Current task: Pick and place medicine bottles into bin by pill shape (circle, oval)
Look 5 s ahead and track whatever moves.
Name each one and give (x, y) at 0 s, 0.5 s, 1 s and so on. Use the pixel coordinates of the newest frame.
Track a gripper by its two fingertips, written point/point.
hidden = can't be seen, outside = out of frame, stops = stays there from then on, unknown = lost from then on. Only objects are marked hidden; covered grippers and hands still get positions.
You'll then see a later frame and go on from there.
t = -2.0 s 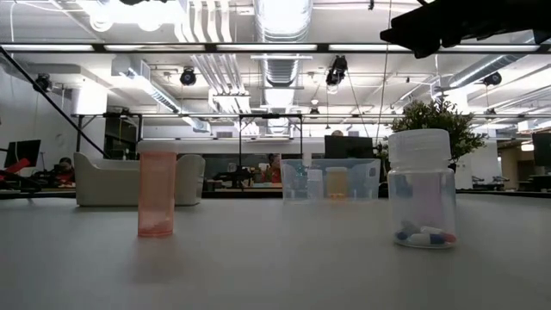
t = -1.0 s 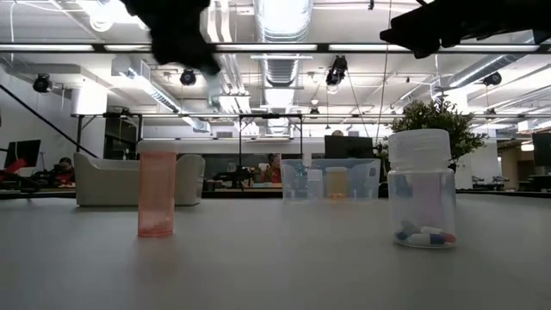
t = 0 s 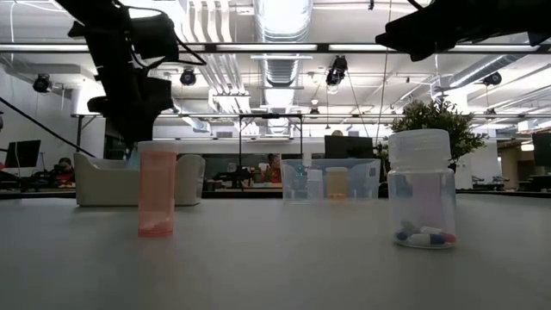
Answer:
blue pill bottle: (135, 158) (137, 170) hidden hidden hidden hidden hidden hidden hidden hidden hidden
purple pill bottle: (428, 188) (428, 188) (428, 188) (428, 188) (428, 188) (428, 188) (428, 188) (428, 188) (428, 188) (428, 188) (318, 135)
robot's left gripper: (140, 147)/(146, 148) (137, 158)/(144, 159) (136, 164)/(145, 165) (137, 164)/(146, 166) (152, 143)/(160, 145) (181, 89)/(187, 87) (197, 73)/(202, 71) (197, 74)/(202, 72) (197, 74)/(202, 72) (196, 77)/(201, 75) (202, 70)/(206, 66)
robot's right gripper: (384, 30)/(375, 40) (384, 31)/(375, 41) (384, 31)/(375, 41) (384, 31)/(375, 41) (384, 28)/(375, 44) (387, 48)/(387, 77) (426, 131)/(439, 138) (425, 163)/(435, 163) (429, 176)/(435, 175) (428, 176)/(433, 175) (332, 126)/(335, 131)

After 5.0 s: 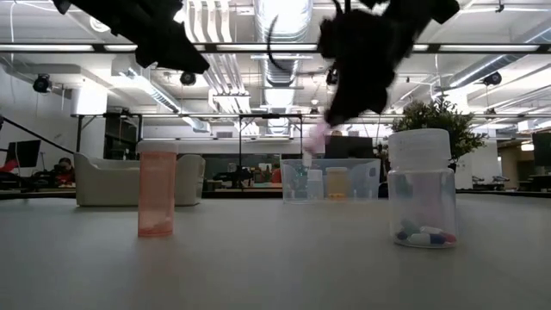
purple pill bottle: (318, 135) (243, 9) (243, 4) (243, 6) (244, 8) hidden hidden hidden hidden hidden hidden
robot's left gripper: (202, 70)/(206, 66) (205, 59)/(209, 54) (214, 22)/(211, 12) (231, 16)/outside (241, 29)/(231, 5) (238, 24)/(233, 11) (240, 15)/(237, 7) outside outside outside outside
robot's right gripper: (332, 126)/(335, 131) (259, 7)/(258, 17) (259, 1)/(258, 10) (259, 3)/(258, 11) (259, 7)/(259, 16) (259, 7)/(259, 16) outside/(259, 13) outside outside outside outside

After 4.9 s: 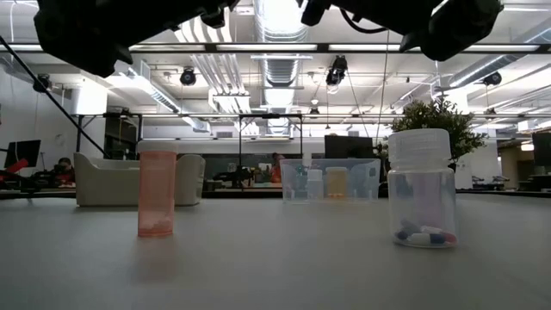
purple pill bottle: hidden hidden hidden (275, 20) (272, 60) (269, 65) (269, 65) (269, 65) (260, 68) (220, 83) (192, 116)
robot's left gripper: outside outside outside (250, 22)/(248, 14) (257, 16)/(255, 3) (264, 49)/(264, 35) (272, 49)/(273, 40) (272, 48)/(273, 43) (269, 49)/(269, 44) (231, 69)/(233, 67) (179, 113)/(185, 112)
robot's right gripper: outside outside outside (266, 18)/(267, 24) (265, 69)/(266, 71) (262, 73)/(264, 75) (263, 73)/(264, 76) (263, 73)/(264, 75) (262, 69)/(264, 74) (268, 63)/(273, 71) (270, 66)/(275, 74)

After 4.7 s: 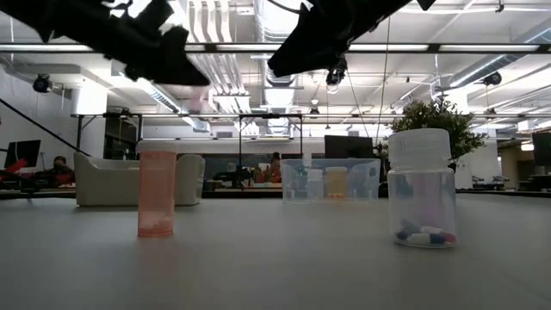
purple pill bottle: (198, 93) (188, 132) (182, 155) hidden hidden (180, 147) (177, 149) (173, 162) hidden hidden hidden
robot's left gripper: (205, 80)/(209, 80) (180, 122)/(187, 121) (184, 145)/(191, 144) (181, 154)/(189, 155) (181, 155)/(189, 156) (191, 131)/(198, 131) (182, 134)/(186, 134) (178, 150)/(182, 150) (182, 160)/(186, 160) stops

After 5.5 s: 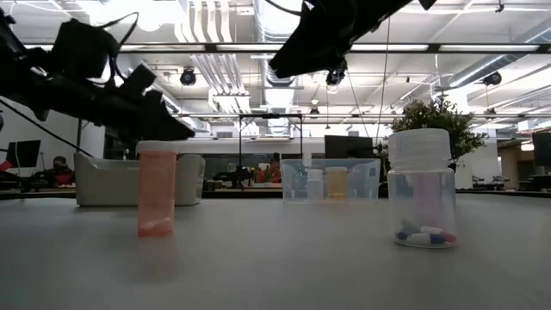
red pill bottle with white cap: (157, 189) (157, 189) (157, 189) (157, 189) (157, 189) (157, 189) (157, 189) (157, 189) (157, 189) (155, 188) (147, 176)
robot's left gripper: (185, 136)/(191, 134) (202, 69)/(204, 59) (216, 27)/(214, 12) (234, 33)/(231, 13) (181, 66)/(184, 35) (171, 105)/(192, 82) (163, 123)/(182, 106) (159, 131)/(176, 116) (156, 147)/(170, 135) (158, 164)/(173, 156) (154, 163)/(162, 158)
robot's right gripper: (271, 66)/(276, 74) (315, 70)/(312, 81) (320, 53)/(312, 63) (338, 6)/(327, 18) outside outside stops

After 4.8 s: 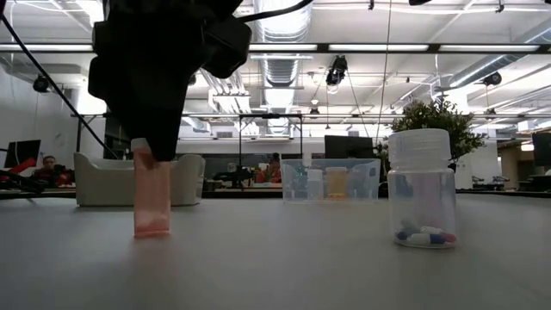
red pill bottle with white cap: (152, 188) (139, 158) (133, 148) (127, 138) (125, 150) (125, 169) (124, 176) hidden hidden hidden hidden
robot's left gripper: (155, 163)/(164, 157) (148, 143)/(155, 137) (157, 90)/(159, 85) (145, 102)/(147, 100) (126, 140)/(129, 140) (122, 162)/(126, 162) (123, 165)/(127, 165) (122, 165)/(127, 166) (124, 162)/(127, 163) (138, 167)/(133, 167) (135, 172)/(128, 173)
robot's right gripper: outside outside outside outside outside outside outside outside outside outside (354, 25)/(353, 28)

